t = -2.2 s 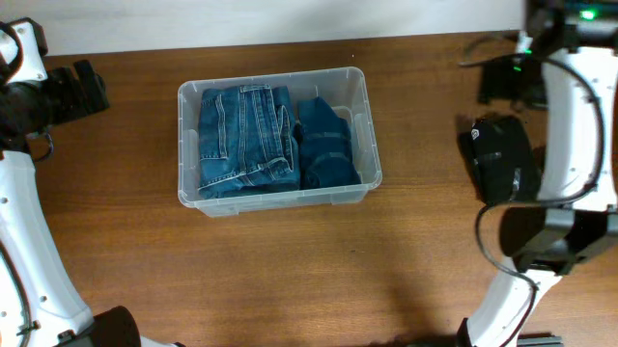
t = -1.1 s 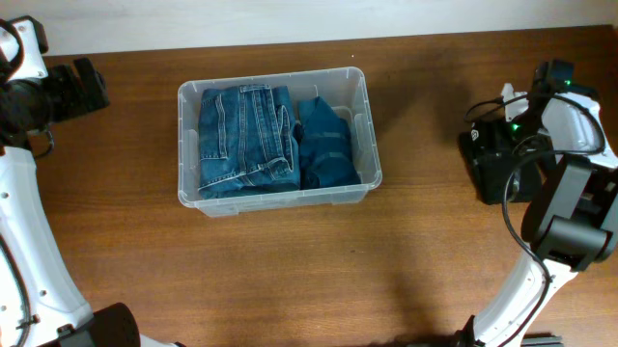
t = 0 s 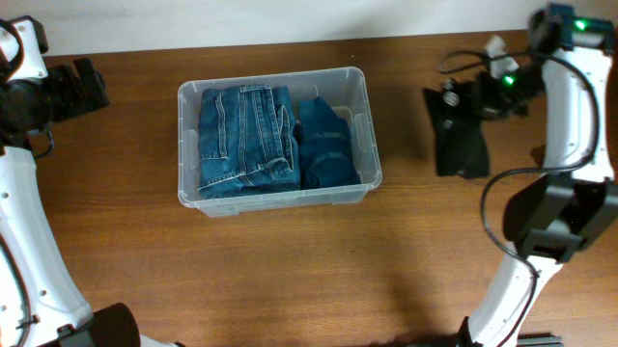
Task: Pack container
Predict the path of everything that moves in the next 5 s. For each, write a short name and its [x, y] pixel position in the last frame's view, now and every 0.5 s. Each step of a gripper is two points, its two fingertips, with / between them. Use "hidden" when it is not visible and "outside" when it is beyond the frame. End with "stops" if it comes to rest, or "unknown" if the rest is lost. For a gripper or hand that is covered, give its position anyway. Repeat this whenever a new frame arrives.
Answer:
large black folded garment: [458, 131] [388, 120] [336, 125] [330, 128] [331, 131] stops
robot's right gripper: [455, 114]/[455, 114] [353, 96]/[354, 96] [318, 103]/[318, 103] [327, 123]/[327, 123] [303, 110]/[337, 109] [321, 129]/[326, 128] [323, 133]/[328, 132] [333, 84]/[357, 84] [490, 86]/[530, 97] [565, 163]/[607, 181] [559, 174]/[600, 186]

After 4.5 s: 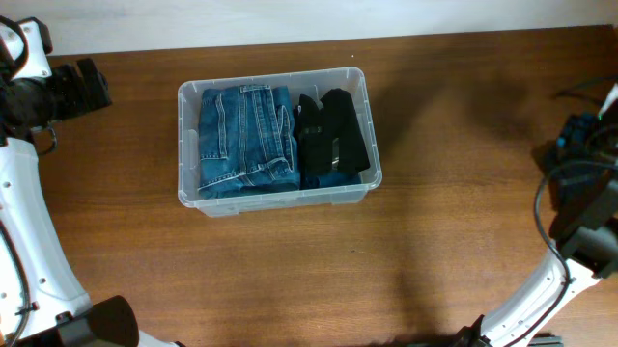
small black taped garment bundle: [579, 179] [579, 179] [580, 179] [578, 179] [549, 167] [471, 106] [356, 103] [310, 116] [294, 116] [301, 115] [307, 114]
robot's right gripper: [565, 159]/[607, 177] [558, 175]/[599, 187] [556, 173]/[600, 183] [565, 185]/[577, 189] [531, 179]/[532, 179] [461, 99]/[462, 99] [331, 106]/[332, 106] [320, 113]/[321, 113] [284, 135]/[318, 131] [294, 109]/[336, 103] [324, 109]/[354, 102]

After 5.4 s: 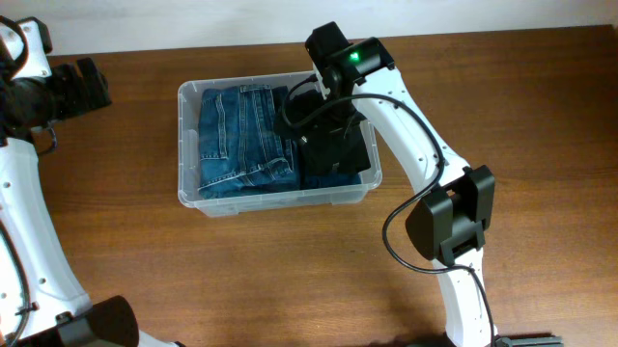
small black taped garment bundle: [308, 118] [308, 118] [318, 115] [330, 123] [336, 131] stops
robot's right gripper: [336, 123]/[336, 123] [336, 124]/[336, 124] [336, 109]/[336, 109] [346, 127]/[346, 127] [325, 136]/[353, 130] [339, 129]/[339, 129] [335, 139]/[335, 139] [326, 124]/[342, 120] [308, 89]/[361, 78] [345, 85]/[410, 58] [437, 52]/[514, 28]

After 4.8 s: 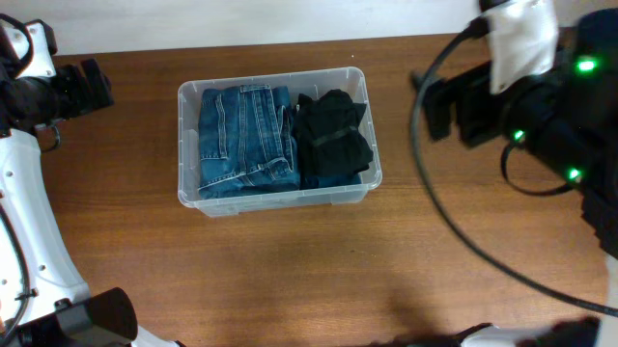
robot's left gripper: [53, 102]/[108, 83] [53, 102]/[107, 83] [53, 102]/[107, 83] [53, 102]/[108, 83] [53, 102]/[108, 83] [53, 102]/[108, 83] [53, 102]/[108, 84] [78, 57]/[140, 53] [132, 128]/[193, 138] [148, 190]/[205, 198] [140, 209]/[201, 213]
robot's right gripper: [396, 73]/[470, 41] [442, 144]/[510, 124] [422, 195]/[479, 180] [418, 202]/[472, 192] [425, 210]/[477, 205] stops

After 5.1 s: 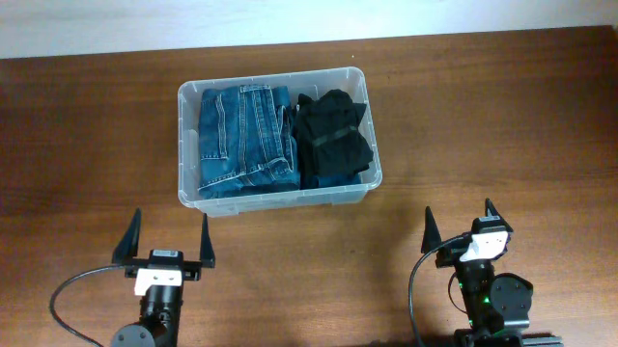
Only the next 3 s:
robot's left gripper: [141, 210]/[202, 215] [154, 222]/[208, 226] stops

